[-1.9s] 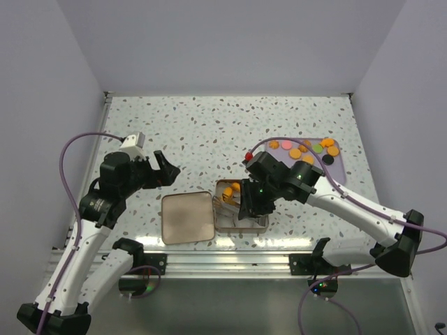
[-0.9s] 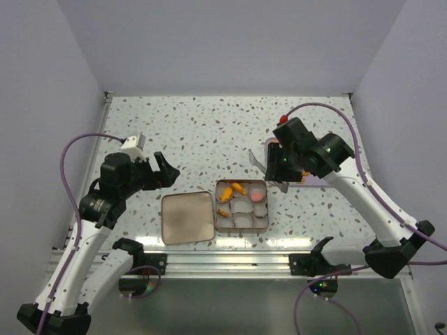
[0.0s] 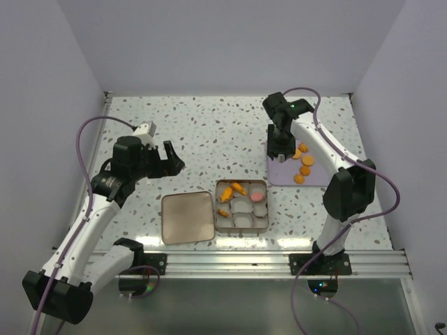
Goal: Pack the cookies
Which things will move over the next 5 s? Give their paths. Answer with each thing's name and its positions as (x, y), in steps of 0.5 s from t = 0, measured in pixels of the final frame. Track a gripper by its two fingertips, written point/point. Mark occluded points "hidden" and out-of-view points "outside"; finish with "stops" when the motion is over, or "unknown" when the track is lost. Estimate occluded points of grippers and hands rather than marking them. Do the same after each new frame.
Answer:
metal tongs: (280, 153) (277, 155) (278, 154) (278, 152) (273, 165) (266, 187) (266, 205) (266, 210) (272, 182) (296, 175) (305, 179)
orange swirl cookie: hidden hidden hidden (271, 142) (260, 155) (245, 176) (242, 193) (238, 207) (237, 211) stops
robot's right gripper: (274, 159)/(284, 159) (272, 158)/(281, 158) (272, 160)/(281, 161) (275, 155)/(283, 156) (271, 171)/(279, 173) (266, 194)/(273, 196) (268, 215)/(274, 216) (267, 216)/(275, 219) (270, 191)/(278, 192) (294, 179)/(308, 182) (300, 188)/(314, 191)

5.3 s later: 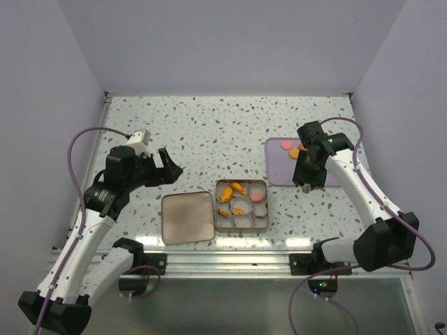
metal tongs: (305, 181) (301, 184) (303, 189) (301, 189) (299, 187) (297, 179) (294, 175) (283, 175) (282, 190) (283, 207) (284, 218)
orange flower cookie: hidden (299, 179) hidden hidden (295, 176) (290, 170) (283, 165) (263, 164) (258, 176) (258, 192) (257, 205)
robot's right gripper: (298, 185)/(310, 188) (292, 186)/(304, 190) (295, 193)/(307, 197) (295, 194)/(305, 197) (294, 193)/(302, 196) (293, 177)/(300, 180) (294, 178)/(301, 181) (284, 181)/(290, 184) (284, 196)/(290, 198) (284, 217)/(290, 219) (286, 230)/(291, 231)

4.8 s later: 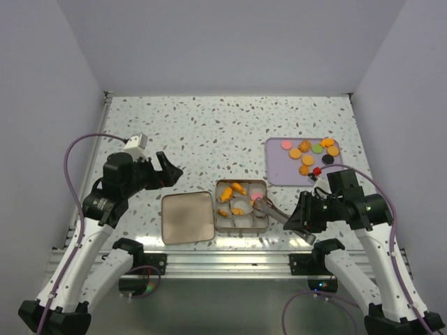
metal tongs: (284, 219) (287, 213) (291, 206) (295, 188) (298, 175) (300, 162) (299, 163) (297, 164) (295, 161) (281, 167) (261, 204)
round orange cookie: (295, 153) (295, 153) (295, 153) hidden hidden hidden hidden hidden (289, 156) (261, 159) (234, 198)
robot's left gripper: (160, 173)/(181, 171) (160, 173)/(181, 171) (160, 173)/(182, 171) (161, 173)/(182, 171) (162, 171)/(184, 169) (164, 168)/(186, 166) (166, 167)/(188, 165) (165, 161)/(188, 160) stops
robot's right gripper: (285, 227)/(290, 229) (287, 229)/(295, 231) (291, 212)/(300, 215) (298, 184)/(308, 187) (297, 181)/(307, 183) (293, 168)/(303, 170) (294, 166)/(305, 168) (292, 167)/(301, 170) (292, 165)/(301, 167) (283, 168)/(290, 172) (263, 215)/(270, 216)

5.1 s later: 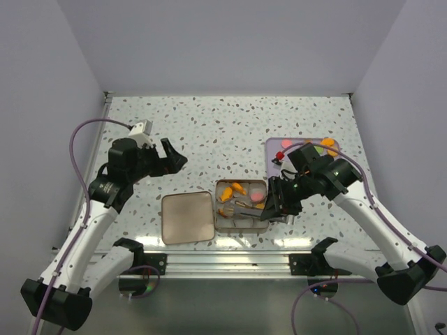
metal tongs: (257, 214) (250, 224) (249, 223) (249, 212) (258, 195) (295, 172) (311, 175) (310, 174) (309, 172) (308, 169) (304, 167)
round orange cookie: (228, 209) (223, 220) stops
robot's left gripper: (165, 161)/(186, 158) (162, 168)/(183, 166) (160, 174)/(181, 172) (159, 174)/(180, 172) (158, 175)/(180, 172) (160, 172)/(182, 170) (162, 166)/(184, 164) (166, 164)/(188, 162) (168, 164)/(190, 162) stops
robot's right gripper: (262, 218)/(269, 220) (255, 230)/(262, 231) (254, 228)/(261, 229) (250, 225)/(260, 227) (256, 201)/(266, 202) (293, 175)/(306, 178) (305, 179)/(316, 183) (302, 173)/(312, 177) (302, 173)/(312, 177) (302, 171)/(310, 174) (301, 170)/(309, 173)

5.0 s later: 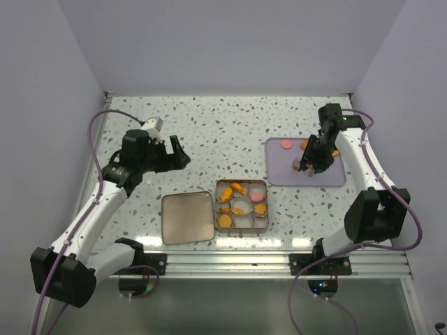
metal tongs: (305, 167) (296, 163) (277, 184) (274, 217) (273, 226) (272, 223) (273, 200) (284, 171) (287, 159) (289, 148) (292, 146)
orange swirl cookie: (298, 165) (287, 154) (256, 171) (249, 207) (247, 217) (243, 220) (235, 223) stops
robot's left gripper: (168, 160)/(189, 159) (164, 160)/(186, 158) (161, 166)/(183, 164) (159, 171)/(181, 170) (159, 175)/(181, 173) (161, 177)/(182, 174) (161, 175)/(183, 172) (165, 166)/(186, 162) (168, 160)/(189, 157) (172, 156)/(193, 153) (173, 152)/(194, 149)
robot's right gripper: (301, 170)/(308, 174) (296, 167)/(303, 171) (274, 191)/(280, 193) (276, 224)/(283, 226) (276, 236)/(283, 238) (274, 231)/(282, 234) (274, 205)/(283, 208) (285, 175)/(296, 178) (286, 164)/(297, 167) (285, 152)/(296, 155) (288, 152)/(296, 154)

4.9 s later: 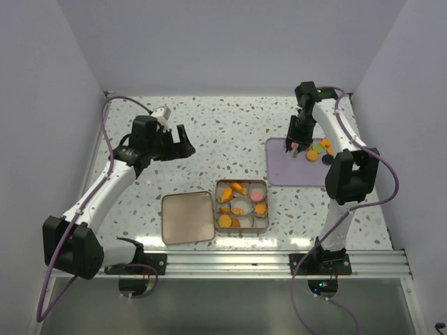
metal tongs: (293, 147) (291, 145) (277, 170) (279, 209) (283, 228) (286, 233) (287, 231) (292, 226) (284, 206) (262, 161) (247, 135)
round pink cookie: (293, 144) (286, 142) (258, 160) (256, 193) (259, 208) (263, 212) (259, 214) stops
robot's left gripper: (173, 152)/(194, 150) (172, 150)/(193, 148) (166, 153)/(188, 152) (164, 167)/(185, 164) (163, 173)/(184, 169) (163, 176)/(183, 172) stops
robot's right gripper: (288, 151)/(296, 154) (288, 152)/(296, 154) (276, 163)/(283, 166) (282, 219)/(288, 220) (285, 246)/(291, 247) (289, 243)/(295, 243) (289, 241)/(298, 241) (293, 236)/(299, 236) (290, 222)/(295, 222) (260, 156)/(264, 157) (245, 144)/(249, 145)

